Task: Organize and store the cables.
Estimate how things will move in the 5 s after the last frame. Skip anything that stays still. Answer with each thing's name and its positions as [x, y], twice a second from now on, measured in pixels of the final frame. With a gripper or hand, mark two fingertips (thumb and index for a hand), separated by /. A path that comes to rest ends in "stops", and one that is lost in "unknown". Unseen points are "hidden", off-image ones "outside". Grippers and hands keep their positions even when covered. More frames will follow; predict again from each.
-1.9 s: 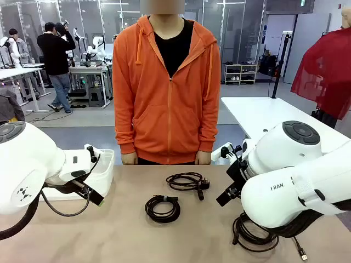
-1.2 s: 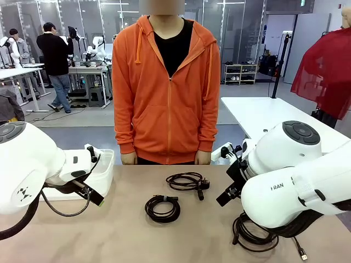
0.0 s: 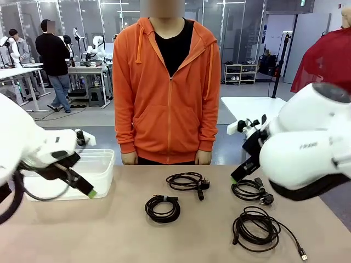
black power cord: [188, 184] [188, 184] [188, 184] [188, 184] [188, 184] [188, 184] [190, 175] [195, 134] [194, 125] [193, 116] [192, 107]
hand on the left: [136, 164]/[133, 167] [136, 164]/[133, 167] [137, 164]/[133, 167] [137, 164]/[133, 167] [137, 164]/[133, 167] [138, 163]/[134, 166] [141, 161]/[138, 164] [152, 161]/[149, 164] [161, 141]/[161, 147] [170, 121]/[172, 131] [179, 101]/[184, 114]
hand on the right: [196, 163]/[199, 167] [196, 163]/[199, 167] [196, 163]/[199, 167] [193, 160]/[196, 164] [188, 155]/[190, 159] [179, 165]/[183, 173] [178, 167]/[182, 173] [211, 124]/[203, 126] [209, 115]/[203, 118] [208, 107]/[202, 111] [207, 99]/[201, 103]
robot's left gripper: [92, 195]/[76, 183] [35, 169]/[21, 155] outside outside outside stops
robot's right gripper: [253, 167]/[234, 179] [282, 134]/[266, 147] [326, 108]/[313, 119] [344, 113]/[331, 125] [347, 116]/[335, 128] stops

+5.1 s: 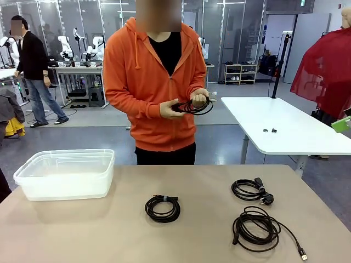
black power cord: [194, 106] [200, 99] [218, 94] [232, 101] [235, 102] [233, 102] [228, 101] [224, 102] stops
hand on the left: [179, 100]/[185, 113] [191, 93]/[198, 105] [215, 91]/[219, 102] [232, 97]/[233, 109] [235, 99]/[235, 110] [235, 99]/[237, 109] [230, 98]/[233, 107] [231, 99]/[231, 109] [231, 99]/[230, 110] [227, 100]/[227, 110] [221, 105]/[217, 109]
hand on the right: [208, 96]/[202, 101] [214, 90]/[210, 97] [234, 84]/[228, 95] [243, 91]/[239, 97] [246, 95]/[241, 103] [245, 98]/[239, 104] [235, 98]/[231, 104] [230, 97]/[227, 105] [229, 97]/[226, 106] stops
robot's right gripper: [347, 116]/[335, 128] [347, 116]/[335, 128] [347, 116]/[335, 128] [347, 116]/[335, 128] [347, 116]/[335, 128] [331, 128]/[306, 132] [312, 147]/[284, 147] [293, 170]/[267, 170] [282, 183]/[257, 182] [280, 188]/[256, 187] [277, 191]/[253, 189]

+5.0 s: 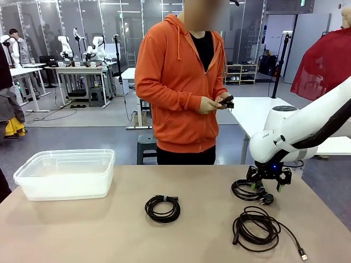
black power cord: [225, 102] [223, 98] [219, 99] [222, 98] [223, 98] [221, 100] [219, 101] [219, 99] [218, 100] [217, 102] hidden
black power cord with grey strap: [252, 191] [252, 191] [254, 191] [256, 183] [256, 177] [246, 176] [237, 175] [208, 196] [183, 209] [167, 222] [168, 222]
hand on the left: [221, 105]/[217, 109] [222, 100]/[217, 105] [220, 94]/[216, 101] [221, 95]/[217, 102] [220, 96]/[218, 103] [217, 99]/[215, 105] [214, 102]/[212, 107] [219, 101]/[213, 105] [217, 101]/[212, 107] [216, 107]/[213, 111] [234, 94]/[228, 100]
hand on the right: [230, 96]/[224, 106] [233, 94]/[227, 101] [216, 89]/[220, 98] [222, 89]/[226, 98] [225, 90]/[229, 99] [220, 93]/[225, 101] [214, 95]/[220, 103] [216, 94]/[220, 101] [213, 97]/[220, 100] [213, 101]/[219, 100] [227, 94]/[231, 100]
robot's right gripper: [277, 191]/[253, 189] [266, 193]/[264, 193] [266, 192]/[263, 191] [267, 191]/[262, 190] [273, 168]/[268, 168] [270, 166]/[265, 166] [251, 170]/[246, 169] [220, 189]/[215, 189] [198, 204]/[193, 203] [184, 215]/[179, 214] [187, 214]/[182, 213]

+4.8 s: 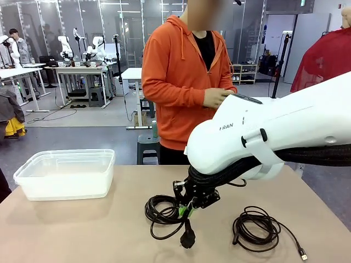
black power cord: hidden hidden [229, 99] [232, 98] [236, 97] [237, 96] hidden hidden hidden hidden [248, 98]
black power cord with grey strap: [170, 221] [166, 225] [163, 235] [166, 239] [168, 243] stops
hand on the left: [233, 93]/[228, 99] [235, 96]/[229, 102] [234, 95]/[230, 102] [237, 94]/[234, 102] [240, 94]/[238, 101] [242, 95]/[241, 101] [240, 97]/[240, 103] [239, 99]/[240, 104] [258, 115]/[261, 118] [273, 126]/[276, 128] [269, 115]/[269, 120]
hand on the right: [225, 93]/[230, 100] [229, 96]/[233, 101] [233, 96]/[229, 107] [236, 94]/[233, 104] [238, 92]/[238, 101] [239, 91]/[240, 99] [237, 92]/[240, 98] [235, 92]/[239, 96] outside outside [252, 92]/[248, 98]
robot's right gripper: [187, 214]/[182, 213] [184, 218]/[179, 216] [181, 230]/[175, 228] [182, 239]/[177, 238] [187, 243]/[180, 242] [194, 241]/[172, 238] [200, 225]/[172, 222] [232, 198]/[204, 201] [291, 183]/[261, 185] [324, 173]/[293, 175] [328, 138]/[302, 141]

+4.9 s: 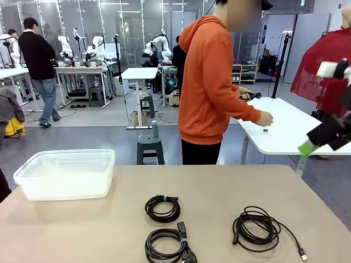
black power cord: [248, 97] [247, 100] [245, 104] [242, 106] [241, 108] [245, 107] [248, 105] [249, 105] [250, 105] [248, 106] [246, 106]
hand on the left: [271, 118]/[271, 123] [259, 102]/[258, 108] [252, 93]/[249, 100] [251, 96]/[245, 102] [249, 98]/[245, 105] [253, 97]/[249, 103] [253, 96]/[250, 101] [255, 95]/[253, 100] [257, 95]/[255, 100] [257, 95]/[259, 101] [256, 94]/[261, 101]
hand on the right: [251, 92]/[247, 98] [255, 93]/[251, 99] [256, 94]/[251, 100] [253, 96]/[248, 102] [253, 100]/[248, 105] [257, 100]/[252, 103] [259, 98]/[254, 102] [261, 97]/[256, 101] [262, 96]/[257, 100] [260, 95]/[256, 101] [258, 94]/[254, 101]
robot's left gripper: outside outside outside outside outside outside [23, 167]/outside [39, 163]/[7, 162] [37, 162]/[5, 161] [82, 191]/[48, 189] [136, 200]/[103, 203]
robot's right gripper: [330, 146]/[302, 149] [311, 119]/[289, 119] stops

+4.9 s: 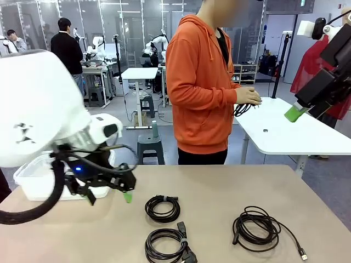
black power cord: [246, 106] [246, 105] [246, 105] [247, 103] [247, 101] [247, 100] [248, 99] [249, 98] [249, 98] [249, 98] [248, 100]
hand on the left: [256, 94]/[262, 101] [256, 93]/[261, 100] [256, 92]/[260, 99] [257, 89]/[260, 96] [257, 86]/[260, 93] [257, 85]/[260, 90] [257, 84]/[261, 89] [258, 83]/[261, 87] [258, 83]/[262, 87] [258, 82]/[262, 87] [258, 85]/[261, 92]
hand on the right: [257, 94]/[254, 101] [259, 95]/[255, 101] [262, 95]/[257, 101] [261, 91]/[257, 98] [260, 87]/[257, 96] [260, 86]/[257, 94] [260, 85]/[257, 93] [259, 83]/[258, 92] [259, 82]/[258, 92] [259, 82]/[258, 91] [262, 88]/[258, 94]
robot's left gripper: [129, 200]/[96, 201] [154, 210]/[122, 209] [165, 212]/[134, 208] [172, 219]/[148, 202] [167, 232]/[156, 209] [168, 239]/[166, 213] [169, 239]/[168, 213] [169, 238]/[167, 213] [170, 238]/[168, 212] [171, 238]/[170, 213] [177, 236]/[176, 211]

